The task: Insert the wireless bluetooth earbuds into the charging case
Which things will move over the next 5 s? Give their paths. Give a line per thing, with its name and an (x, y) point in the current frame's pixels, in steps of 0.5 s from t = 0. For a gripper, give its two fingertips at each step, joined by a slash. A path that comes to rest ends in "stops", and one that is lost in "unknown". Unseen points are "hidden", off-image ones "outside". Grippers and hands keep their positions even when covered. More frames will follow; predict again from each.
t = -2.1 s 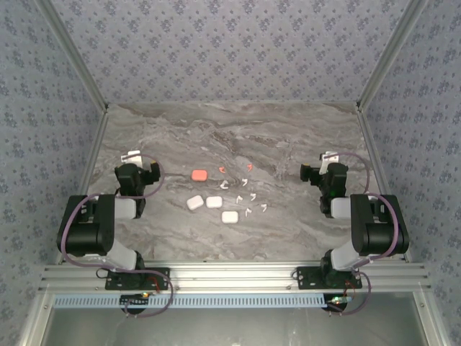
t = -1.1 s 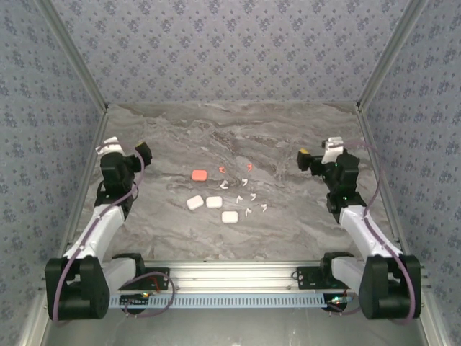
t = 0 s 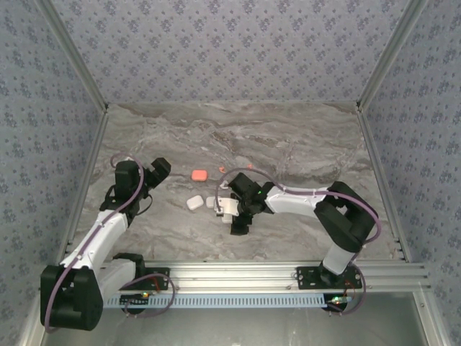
white charging case: (230, 217) (232, 208) (239, 176) (238, 166) (237, 164) (236, 164) (234, 159) (237, 162) (240, 165) (234, 166) (225, 165)
robot's left gripper: (149, 178)/(165, 163) (149, 180)/(165, 165) (177, 169)/(190, 161) (220, 165)/(229, 165) (230, 168)/(236, 169) (233, 168)/(236, 168) (231, 162)/(233, 164) (237, 168)/(239, 172) (237, 168)/(239, 172) (237, 170)/(239, 174) (221, 170)/(223, 174)
robot's right gripper: (232, 229)/(232, 207) (233, 222)/(233, 212) (240, 184)/(243, 172) (238, 172)/(241, 160) (236, 172)/(239, 161) (236, 174)/(239, 159) (254, 171)/(266, 145) (246, 170)/(257, 148) (245, 165)/(256, 142) (249, 162)/(261, 141) (262, 184)/(280, 177)

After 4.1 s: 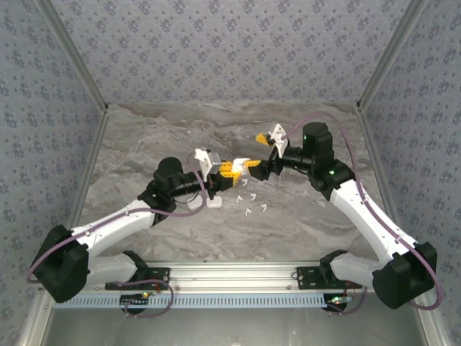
white charging case: (241, 166) (232, 165) (223, 165) (224, 168) (226, 168) (227, 168) (229, 167) (233, 165) stops
white earbud: (264, 208) (264, 208) (264, 208) (264, 208) (263, 196) (263, 184) (260, 172) (249, 161) (239, 161) (239, 163) (239, 166)
robot's left gripper: (238, 169)/(239, 173) (234, 171)/(236, 175) (219, 170)/(222, 174) (221, 172)/(223, 176) (221, 173)/(223, 177) (221, 173)/(223, 178) (226, 172)/(228, 176) (230, 169)/(233, 173) stops
robot's right gripper: (245, 162)/(256, 140) (252, 163)/(266, 143) (263, 195)/(282, 191) (264, 205)/(276, 203) (262, 205)/(271, 204) (262, 203)/(267, 202) (263, 170)/(267, 167) (249, 163)/(252, 158) (241, 162)/(244, 157) (241, 164)/(244, 159) (239, 172)/(244, 162)

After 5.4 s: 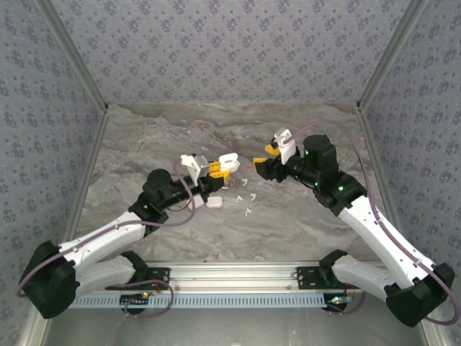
white charging case: (229, 163) (212, 166) (211, 167) (211, 167) (212, 167) (218, 168) (225, 170) (227, 171) stops
white earbud: (234, 164) (217, 166) (216, 167) (216, 167) (217, 167) (221, 168) hidden hidden hidden (233, 170) hidden
white earbud: (248, 212) (248, 212) hidden hidden hidden (242, 183) (230, 168) (224, 167) (223, 169) stops
robot's left gripper: (226, 167)/(229, 171) (209, 171)/(212, 174) (208, 171)/(211, 175) (208, 171)/(211, 175) (208, 171)/(211, 175) (215, 174)/(218, 177) (224, 175)/(226, 179) stops
robot's right gripper: (254, 160)/(266, 149) (253, 200)/(262, 196) (245, 211)/(253, 207) (244, 210)/(250, 207) (246, 211)/(249, 209) (246, 174)/(249, 171) (231, 161)/(235, 157) (225, 166)/(228, 163) (223, 173)/(226, 168) (236, 158)/(248, 143) (230, 170)/(241, 158)

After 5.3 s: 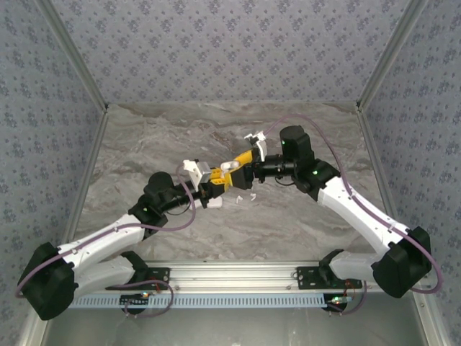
white charging case: (230, 169) (230, 171) (226, 170) (215, 164) (204, 158) (201, 156) stops
white charging case: (214, 202) (214, 202) (214, 202) (214, 202) (214, 202) (214, 202) (214, 202) (214, 202) (214, 202) (214, 202) (228, 171)
robot's left gripper: (227, 174)/(230, 178) (228, 173)/(230, 177) (223, 167)/(226, 170) (204, 147)/(207, 147) (201, 157)/(204, 156) (198, 159)/(204, 157) (186, 151)/(199, 147) (160, 152)/(181, 148) (152, 157)/(173, 152) (154, 159)/(175, 155) (182, 158)/(194, 159)
robot's right gripper: (225, 175)/(234, 163) (229, 178)/(238, 161) (251, 159)/(269, 148) (269, 161)/(288, 162) (271, 163)/(291, 165) (273, 165)/(294, 166) (256, 182)/(275, 167) (232, 208)/(235, 182) (218, 209)/(216, 189) (219, 205)/(218, 197) (232, 178)/(234, 168)

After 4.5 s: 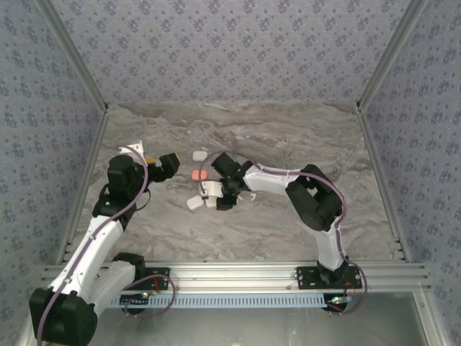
white charging case: (214, 202) (228, 171) (230, 161) (230, 161) (232, 161) (234, 161) (233, 162) (229, 164) (226, 166) (223, 166) (220, 166)
robot's left gripper: (154, 159)/(175, 155) (182, 158)/(195, 159) (219, 163)/(226, 169) (228, 165)/(230, 167) (228, 163)/(230, 165) (231, 163)/(233, 166) (231, 164)/(233, 167) (232, 167)/(234, 170) (220, 172)/(222, 175) stops
robot's right gripper: (219, 205)/(218, 196) (233, 178)/(235, 167) (234, 168)/(237, 157) (233, 169)/(236, 157) (243, 166)/(255, 142) (245, 162)/(258, 145) (242, 159)/(255, 143) (243, 153)/(255, 138) (257, 163)/(272, 156) (252, 195)/(264, 192) (250, 195)/(260, 193)

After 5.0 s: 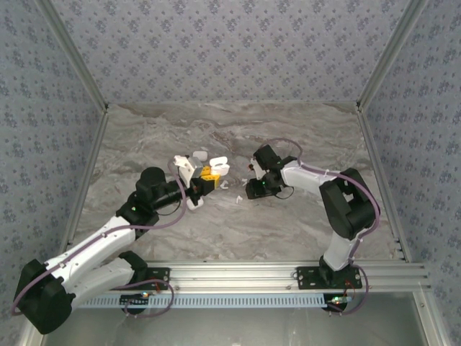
white charging case: (220, 166) (219, 166) (222, 167) (228, 170) (233, 172) (233, 173) (234, 174) (231, 169) (216, 163) (211, 162) (211, 162)
white earbud: hidden hidden hidden hidden (238, 168) (238, 170) (238, 174) (236, 169) (220, 163) (216, 162) (216, 162)
robot's left gripper: (216, 172)/(219, 175) (216, 173)/(218, 176) (217, 172)/(219, 175) (226, 177)/(228, 180) (230, 178)/(232, 181) (231, 179)/(232, 182) (231, 179)/(232, 182) (230, 176)/(231, 179) (212, 169)/(215, 172) stops
robot's right gripper: (251, 195)/(260, 193) (250, 195)/(255, 194) (253, 180)/(258, 178) (250, 163)/(254, 158) (241, 164)/(244, 158) (240, 168)/(243, 162) (238, 174)/(241, 167) (245, 164)/(255, 150) (250, 177)/(261, 171) (237, 197)/(245, 192) (234, 197)/(240, 193)

